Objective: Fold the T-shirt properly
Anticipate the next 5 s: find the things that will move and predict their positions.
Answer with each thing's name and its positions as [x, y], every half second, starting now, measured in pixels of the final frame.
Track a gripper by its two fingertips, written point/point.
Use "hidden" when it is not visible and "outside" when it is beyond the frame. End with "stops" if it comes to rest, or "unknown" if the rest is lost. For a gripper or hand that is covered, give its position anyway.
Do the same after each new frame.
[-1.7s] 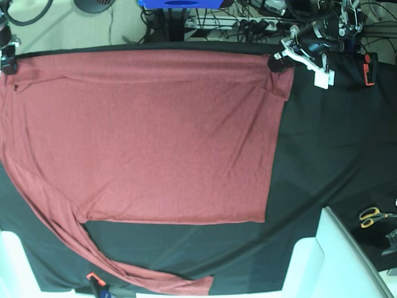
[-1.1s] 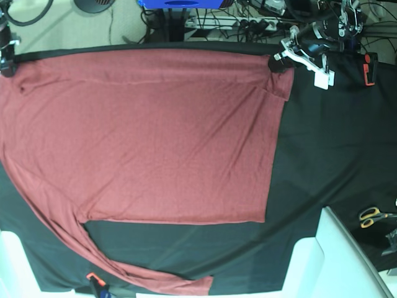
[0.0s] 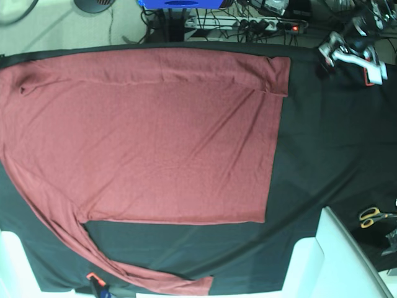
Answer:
robot's left gripper: [343, 69]/[324, 81] [332, 92]/[309, 98] [332, 92]/[309, 99] [332, 92]/[309, 98] [331, 90]/[308, 97] [328, 91]/[305, 98] [328, 91]/[305, 98] [325, 88]/[304, 97] [326, 89]/[304, 97] [327, 93]/[305, 102] [326, 93]/[304, 102]
robot's right gripper: outside outside [10, 169]/outside [5, 154]/outside [1, 148]/outside outside outside [0, 132]/outside [20, 171]/[8, 167] [39, 176]/[18, 170] [37, 166]/[26, 163]

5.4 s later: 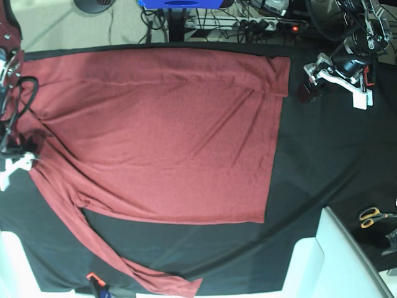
red long-sleeved T-shirt: [143, 143] [143, 143] [142, 143] [142, 143] [141, 143] [141, 143] [141, 140] [140, 136] stops
robot's left gripper: [326, 92]/[304, 100] [326, 92]/[304, 101] [327, 99]/[305, 107] [306, 142]/[284, 154] [279, 162]/[258, 174] [264, 158]/[262, 159] [266, 145]/[265, 145] [270, 123]/[270, 123] [299, 130]/[282, 138] [313, 159]/[296, 173] [293, 176]/[273, 188]
robot's right gripper: [34, 167]/[18, 161] [24, 165]/[23, 165] [18, 182]/[17, 182] [18, 182]/[17, 182] [18, 182]/[17, 182] [18, 182]/[18, 182] [18, 179]/[18, 179] stops

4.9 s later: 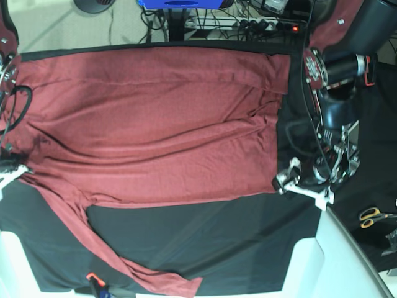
robot's left gripper: [296, 173]/[277, 186] [282, 183]/[261, 194] [274, 185]/[261, 192] [271, 187]/[271, 188] [271, 206]/[270, 206] [274, 216]/[273, 216] [277, 210]/[276, 211] [277, 222]/[276, 222] stops
robot's right gripper: [19, 179]/[18, 178] [19, 178]/[19, 178] [20, 178]/[19, 178] [20, 179]/[19, 179] [18, 187]/[17, 187] [18, 188]/[17, 188] [25, 194]/[25, 194] [14, 197]/[14, 197] [13, 197]/[13, 197] [14, 199]/[13, 199] [18, 200]/[18, 200]

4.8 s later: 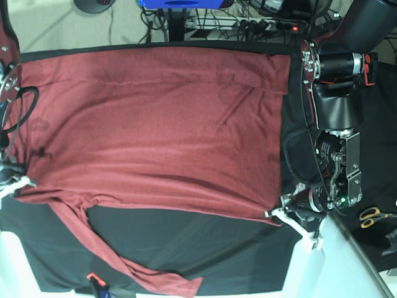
red long-sleeved T-shirt: [143, 140] [143, 140] [139, 132] [136, 125] [136, 120] [136, 119] [136, 117] [135, 115] [135, 114] stops
robot's left gripper: [277, 220]/[276, 220] [277, 218]/[276, 218] [269, 188]/[268, 188] [268, 160]/[267, 160] [273, 151]/[272, 151] [276, 136]/[276, 136] [277, 137]/[276, 137] [288, 136]/[287, 136] [286, 131]/[285, 131] [285, 130]/[284, 130] [287, 126]/[286, 126]
robot's right gripper: [16, 199]/[16, 199] [18, 200]/[17, 200] [22, 183]/[22, 183] [10, 177]/[9, 177] [12, 162]/[12, 161] [16, 155]/[15, 155] [7, 154]/[7, 154] [6, 153]/[6, 153] [2, 152]/[2, 152] outside outside

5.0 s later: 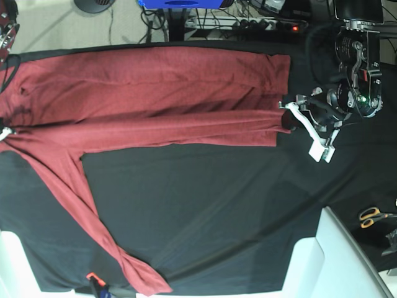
robot's left gripper: [287, 126]/[286, 126] [288, 122]/[287, 122] [288, 119]/[287, 118] [288, 119]/[287, 118] [288, 120]/[287, 120] [288, 120]/[287, 119] [288, 120]/[287, 120] [291, 117]/[290, 116] [290, 118]/[289, 118] [300, 131]/[281, 127] [282, 135]/[282, 135]
robot's right gripper: outside [0, 141]/outside [1, 138]/[0, 138] [1, 138]/[0, 138] [1, 138]/[0, 138] [1, 138]/[0, 138] [1, 136]/[1, 136] [1, 137]/[1, 137] [1, 138]/[1, 138] [2, 153]/outside outside

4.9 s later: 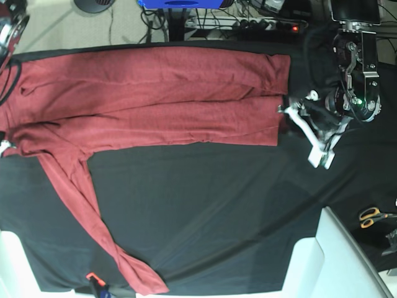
robot's left gripper: [298, 133]/[282, 130] [274, 129]/[274, 129] [276, 123]/[276, 123] [291, 122]/[290, 122] [297, 116]/[297, 116] [298, 118]/[298, 118] [298, 117]/[297, 117] [296, 112]/[296, 112] [297, 116]/[297, 116] [301, 114]/[301, 114] [300, 111]/[300, 111]
robot's right gripper: [1, 157]/outside [9, 159]/[8, 159] [14, 155]/[14, 155] outside [63, 186]/[42, 191] [65, 182]/[44, 184] [55, 187]/[54, 187] [52, 173]/[51, 173] [65, 128]/[65, 128] [76, 111]/[64, 114] [35, 150]/[22, 150]

